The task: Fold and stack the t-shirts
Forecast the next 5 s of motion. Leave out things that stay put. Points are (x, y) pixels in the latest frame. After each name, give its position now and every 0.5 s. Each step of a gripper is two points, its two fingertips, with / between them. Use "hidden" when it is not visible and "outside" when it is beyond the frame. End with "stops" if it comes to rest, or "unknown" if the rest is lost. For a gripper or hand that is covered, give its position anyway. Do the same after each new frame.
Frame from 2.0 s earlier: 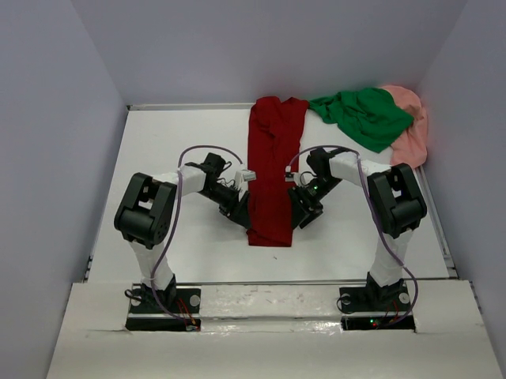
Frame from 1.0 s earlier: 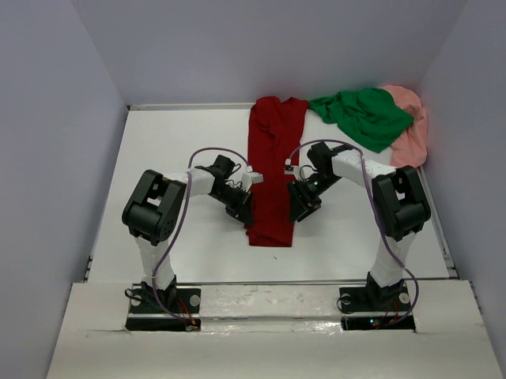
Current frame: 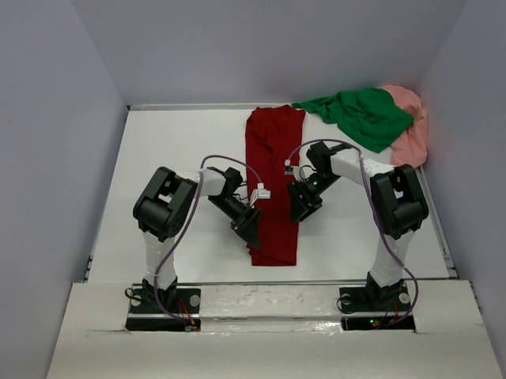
red t-shirt: (274, 181) (274, 181) (274, 181) (274, 181) (274, 181) (274, 181) (274, 181) (274, 181) (274, 181) (272, 179) (267, 169)
robot's left gripper: (255, 243)/(259, 248) (256, 248)/(258, 253) (258, 248)/(258, 248) (257, 246)/(261, 251) (240, 178)/(257, 194) (211, 165)/(224, 169) (209, 165)/(221, 168) (211, 163)/(223, 166) stops
robot's right gripper: (291, 223)/(299, 221) (293, 233)/(301, 234) (292, 235)/(297, 235) (291, 221)/(298, 215) (287, 194)/(298, 186) (285, 174)/(285, 174) (274, 156)/(274, 156) (278, 174)/(278, 174) (282, 183)/(282, 183) (278, 187)/(278, 187) (270, 167)/(270, 167)

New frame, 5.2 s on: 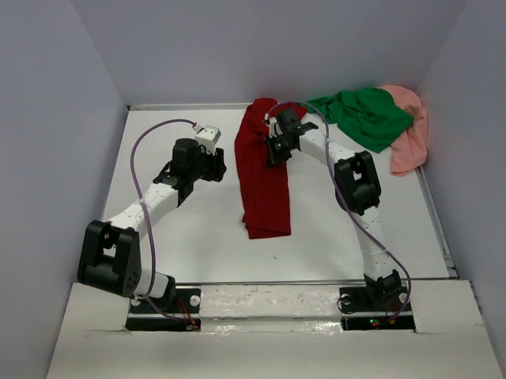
red t-shirt: (266, 164) (268, 163) (268, 163) (268, 163) (270, 163) (272, 164) (276, 166) (275, 165) (268, 162) stops
robot's left gripper: (214, 164)/(226, 168) (220, 172)/(234, 178) (238, 194)/(249, 201) (249, 216)/(257, 223) (254, 226)/(262, 232) (257, 224)/(267, 233) (271, 236)/(271, 236) (270, 235)/(270, 235) (239, 207)/(239, 207) (231, 201)/(247, 206) (238, 221)/(245, 226)
robot's right gripper: (270, 165)/(270, 165) (271, 169)/(286, 164) (286, 199)/(300, 192) (291, 218)/(304, 213) (288, 227)/(300, 224) (287, 226)/(299, 223) (289, 208)/(301, 205) (294, 198)/(306, 194) (294, 197)/(307, 193) (289, 194)/(301, 191) (287, 204)/(299, 203)

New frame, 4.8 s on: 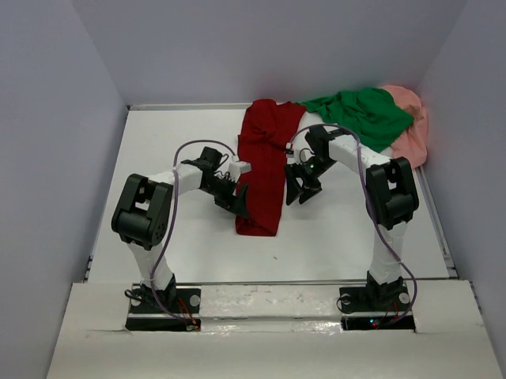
robot's left gripper: (238, 211)/(248, 217) (240, 206)/(247, 217) (229, 182)/(245, 194) (222, 182)/(239, 193) (217, 188)/(235, 196) (216, 188)/(235, 196) (217, 189)/(236, 197) (219, 190)/(237, 197) (220, 190)/(238, 197) (214, 177)/(234, 185) (181, 173)/(204, 174)
robot's right gripper: (287, 204)/(299, 203) (287, 204)/(299, 203) (289, 197)/(300, 192) (284, 202)/(292, 198) (276, 215)/(286, 210) (274, 226)/(284, 221) (264, 234)/(273, 228) (254, 238)/(263, 233) (260, 240)/(271, 231) (274, 189)/(284, 181) (240, 203)/(250, 196)

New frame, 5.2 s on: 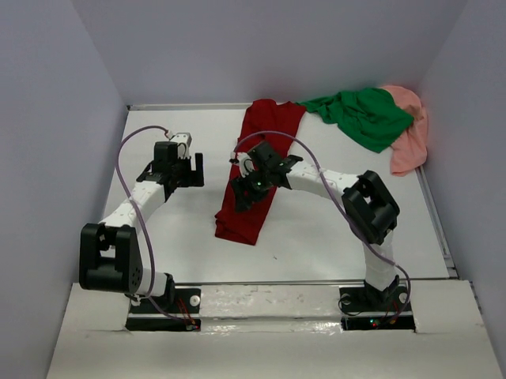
robot's left gripper: (179, 177)/(202, 178) (178, 179)/(202, 179) (178, 180)/(201, 180) (178, 180)/(201, 180) (179, 180)/(202, 180) (181, 179)/(203, 180) (182, 179)/(204, 181) (184, 179)/(206, 181) (198, 179)/(218, 183) (220, 202)/(235, 208) (234, 214)/(245, 223)
robot's right gripper: (236, 211)/(247, 203) (253, 219)/(265, 209) (252, 228)/(262, 216) (251, 244)/(260, 231) (253, 241)/(262, 228) (245, 245)/(253, 231) (244, 247)/(249, 237) (245, 242)/(245, 242) (258, 225)/(258, 225) (269, 212)/(269, 212) (270, 212)/(270, 212)

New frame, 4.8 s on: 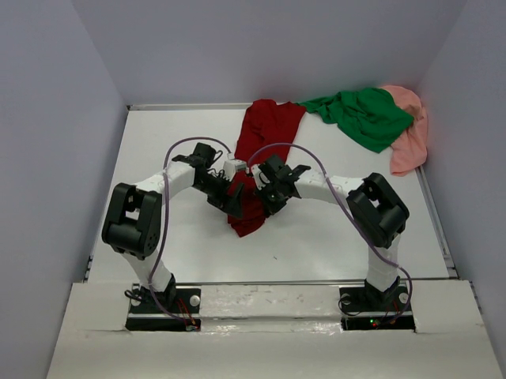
red t-shirt: (260, 161) (262, 160) (265, 158) (266, 157) (263, 150) (263, 147) (262, 142) stops
robot's left gripper: (231, 210)/(243, 218) (233, 218)/(246, 227) (243, 214)/(257, 220) (251, 214)/(251, 214) (236, 195)/(236, 195) (234, 189)/(234, 189) (245, 158)/(245, 158) (260, 176)/(261, 176) (241, 162)/(242, 162) (219, 150)/(237, 154) (221, 138)/(236, 145)
robot's right gripper: (269, 212)/(269, 212) (274, 211)/(274, 211) (281, 207)/(281, 207) (281, 208)/(281, 208) (261, 182)/(261, 182) (272, 164)/(272, 164) (277, 144)/(277, 144) (276, 144)/(276, 144) (280, 144)/(280, 144) (278, 156)/(295, 151) (293, 144)/(293, 144)

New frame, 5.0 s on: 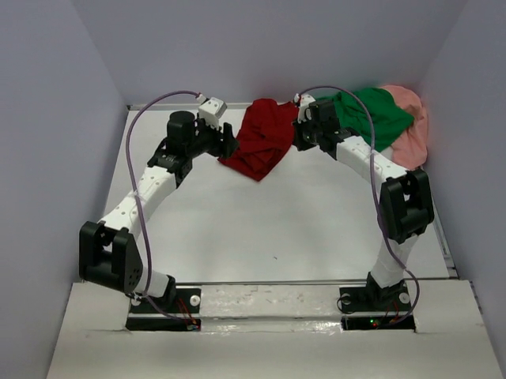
robot's left gripper: (225, 137)/(237, 143) (262, 198)/(262, 198) (261, 195)/(261, 195) (258, 176)/(258, 176) (259, 167)/(259, 167) (254, 168)/(261, 172) (242, 162)/(259, 170) (251, 164)/(253, 165) (254, 156)/(255, 156) (250, 138)/(251, 139) (231, 120)/(252, 125)
robot's right gripper: (293, 142)/(293, 142) (296, 141)/(296, 141) (295, 141)/(295, 141) (294, 144)/(294, 144) (293, 144)/(293, 144) (293, 144)/(293, 144) (293, 144)/(293, 144) (294, 145)/(294, 145) (291, 148)/(291, 148) (289, 154)/(289, 154) (286, 163)/(286, 163)

